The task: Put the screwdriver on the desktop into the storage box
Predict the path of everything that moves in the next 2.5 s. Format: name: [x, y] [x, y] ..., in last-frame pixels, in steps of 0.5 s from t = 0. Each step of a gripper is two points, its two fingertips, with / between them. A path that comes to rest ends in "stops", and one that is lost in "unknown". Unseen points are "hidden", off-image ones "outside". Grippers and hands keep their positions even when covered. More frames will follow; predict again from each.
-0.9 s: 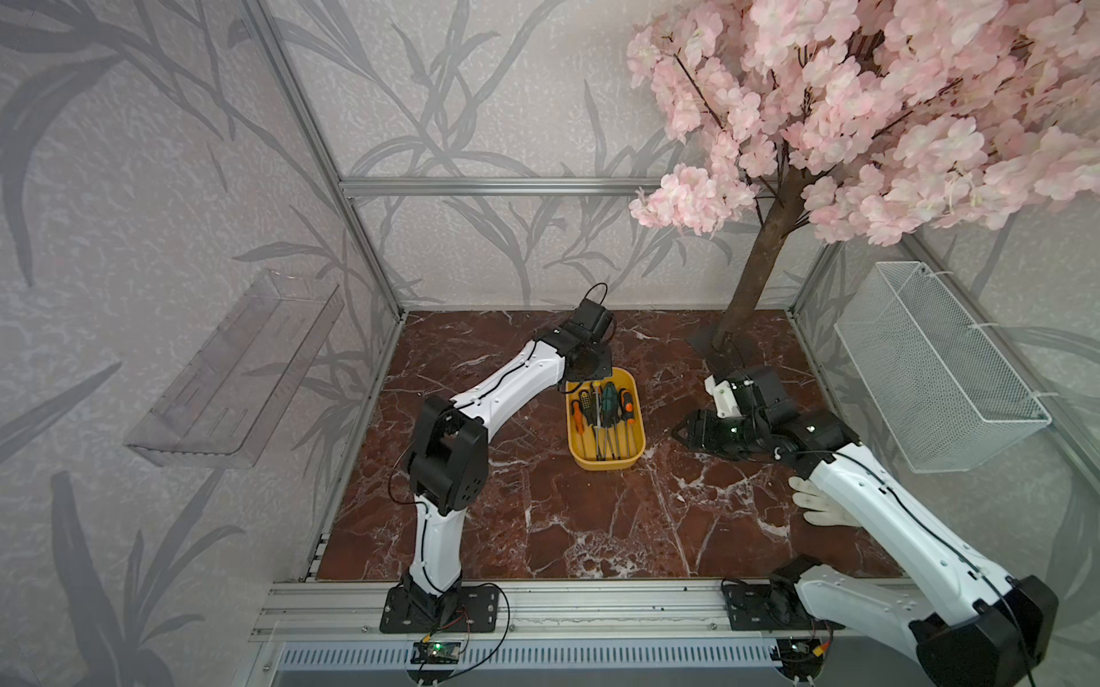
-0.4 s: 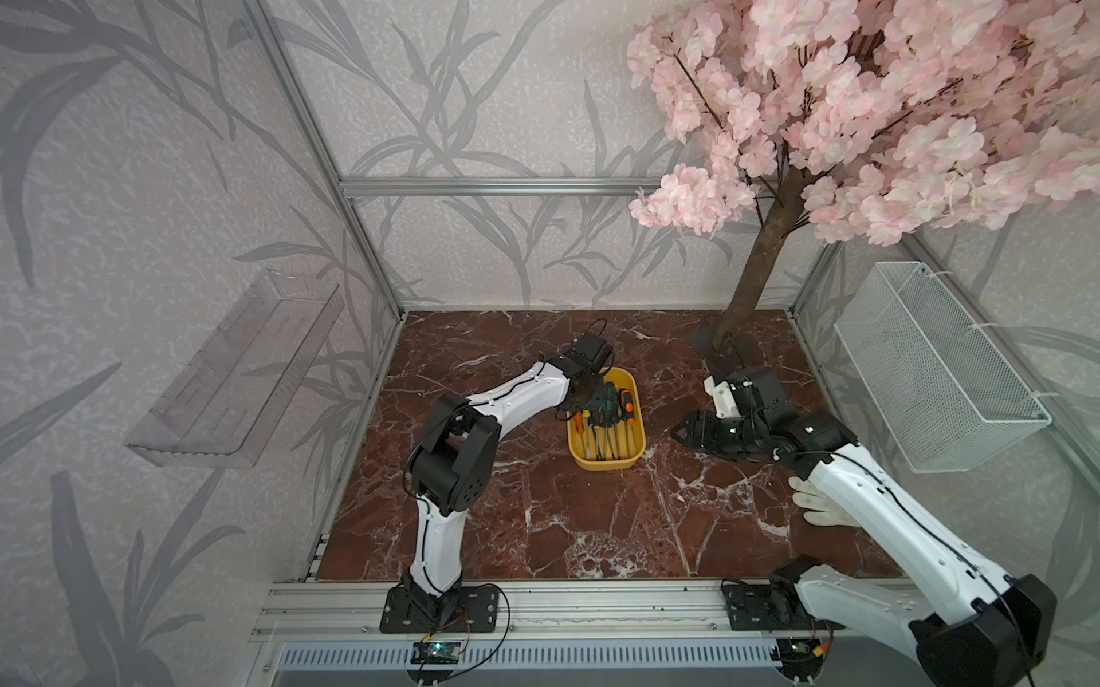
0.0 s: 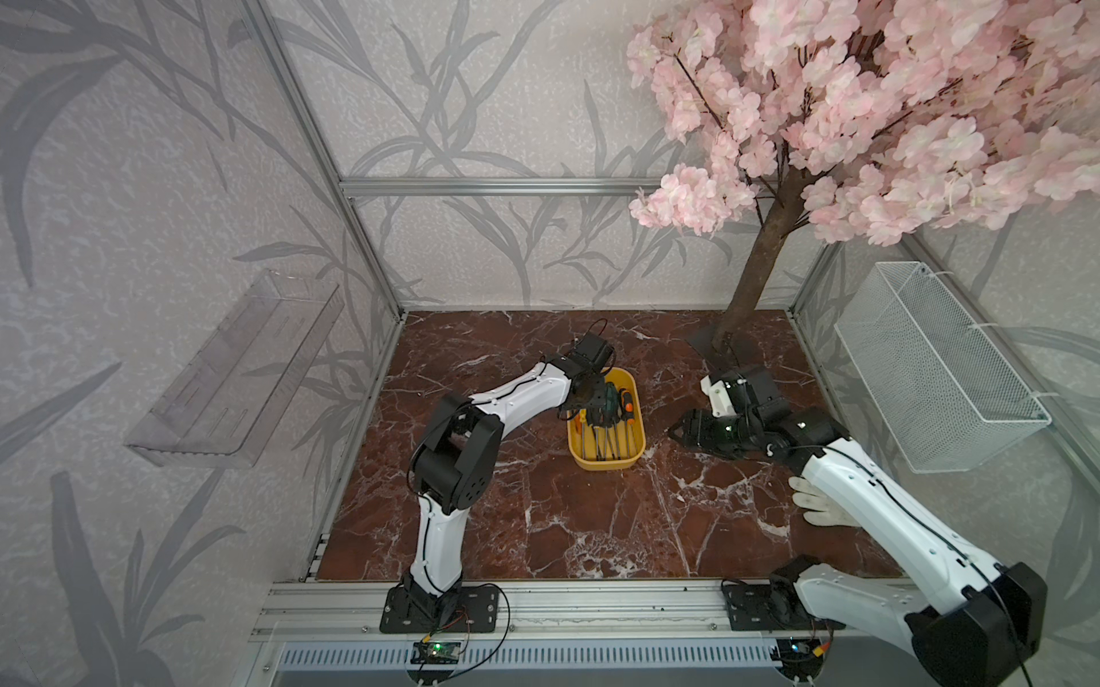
robot's left gripper: [578, 399]/[598, 397] [544, 374]/[587, 368] [432, 401]/[477, 387] [407, 422]/[450, 404] [419, 405]/[463, 392] [424, 407]/[468, 397]
robot's right gripper: [669, 433]/[693, 441] [662, 396]/[700, 411] [719, 388]/[764, 397] [745, 409]/[791, 417] [730, 402]/[773, 408] [730, 395]/[773, 401]

